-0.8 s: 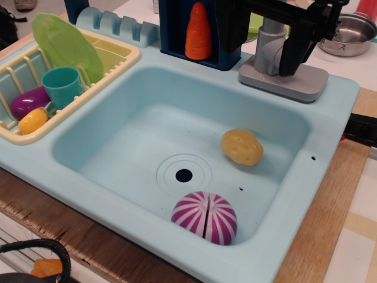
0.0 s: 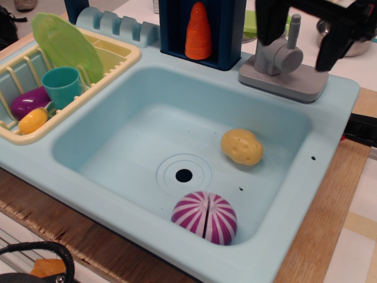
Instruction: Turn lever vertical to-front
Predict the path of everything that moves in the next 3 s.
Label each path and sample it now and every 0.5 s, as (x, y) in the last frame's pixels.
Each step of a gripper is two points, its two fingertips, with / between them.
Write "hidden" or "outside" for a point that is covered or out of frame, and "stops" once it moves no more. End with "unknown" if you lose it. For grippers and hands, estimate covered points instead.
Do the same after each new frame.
black robot gripper: (266, 44)/(322, 71) (294, 21)/(344, 52) (298, 13)/(342, 48) (292, 19)/(332, 55) (290, 23)/(328, 57) (288, 26)/(325, 60) (286, 28)/(323, 61)

